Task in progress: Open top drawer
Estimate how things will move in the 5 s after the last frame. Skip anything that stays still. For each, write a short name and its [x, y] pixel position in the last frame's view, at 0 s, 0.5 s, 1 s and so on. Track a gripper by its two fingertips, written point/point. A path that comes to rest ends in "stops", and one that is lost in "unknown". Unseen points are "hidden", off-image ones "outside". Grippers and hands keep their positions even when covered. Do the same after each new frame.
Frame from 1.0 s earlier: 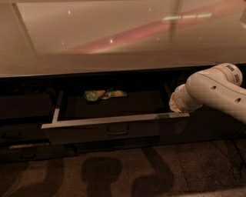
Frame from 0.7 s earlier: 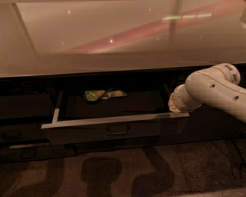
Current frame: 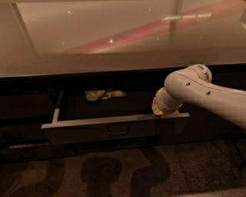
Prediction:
gray drawer with black handle: [115, 101] [115, 102] [115, 107] [115, 108] [115, 111] [116, 117] [116, 125] [117, 130] [118, 135] [118, 139] [118, 142]
green chip bag: [105, 89] [104, 91] [104, 94] [104, 96] [104, 98] [104, 104] [105, 111] [105, 115] [105, 119] [105, 123] [106, 125]
robot gripper: [155, 107]/[157, 115] [155, 108]/[157, 117] [156, 112]/[157, 121] [155, 114]/[157, 123] [155, 118]/[157, 127] [154, 121]/[160, 135] [150, 118]/[165, 145] [151, 121]/[168, 151] [152, 124]/[171, 157] [152, 126]/[173, 163] [153, 126]/[174, 166]

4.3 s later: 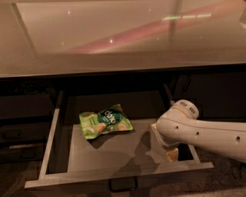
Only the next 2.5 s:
gray drawer with black handle: [118, 139] [118, 141] [119, 144] [119, 149] [120, 160] [120, 160]
green chip bag: [105, 122] [105, 124] [106, 127] [106, 131] [106, 140] [106, 140]
robot gripper: [152, 126]/[173, 161] [153, 126]/[174, 165] [154, 127]/[174, 169] [155, 132]/[176, 177] [158, 141]/[181, 191] [157, 139]/[180, 189]

